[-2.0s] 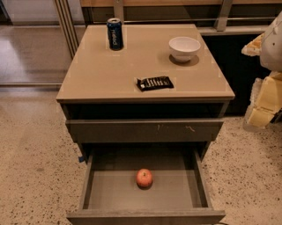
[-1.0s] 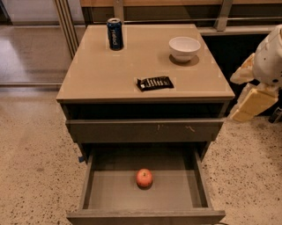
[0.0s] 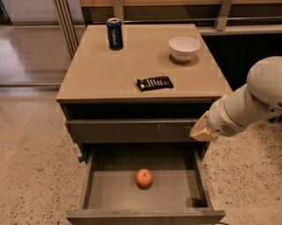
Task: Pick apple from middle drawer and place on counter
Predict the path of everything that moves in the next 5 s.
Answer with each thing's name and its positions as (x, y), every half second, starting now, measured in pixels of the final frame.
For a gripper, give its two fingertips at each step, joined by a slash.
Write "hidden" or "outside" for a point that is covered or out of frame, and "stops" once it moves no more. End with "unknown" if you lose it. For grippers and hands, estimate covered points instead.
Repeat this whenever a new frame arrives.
robot gripper with yellow fingers: (190, 135)/(192, 130) (189, 138)/(191, 134) (174, 152)/(175, 149) (160, 165)/(160, 162) (156, 171)/(156, 168) (156, 173)/(157, 170) (157, 175)/(157, 171) (155, 182)/(159, 168) (152, 196)/(162, 158) (145, 194)/(152, 162) (137, 192)/(141, 165)

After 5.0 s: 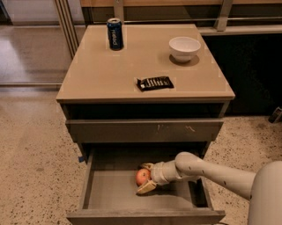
red apple: (144, 178) (144, 177) (147, 176) (153, 170) (157, 161) (162, 157) (176, 145) (194, 119) (200, 109) (200, 94) (199, 76)
robot gripper with yellow fingers: (137, 192)/(141, 165) (138, 190)/(141, 167) (141, 186)/(144, 167) (147, 182)/(149, 161) (152, 174)/(154, 151) (155, 169)/(157, 146) (167, 156)/(172, 134) (184, 133)/(189, 107) (189, 123)/(196, 97) (189, 108)/(197, 83) (188, 88)/(197, 65)

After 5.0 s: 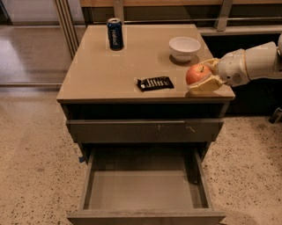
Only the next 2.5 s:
red apple: (199, 76) (196, 72) (193, 73) stops
robot gripper with yellow fingers: (188, 88)/(197, 65) (186, 83)/(195, 62) (183, 83)/(193, 63) (182, 83)/(193, 64) (182, 85)/(193, 64) (182, 86)/(193, 64)

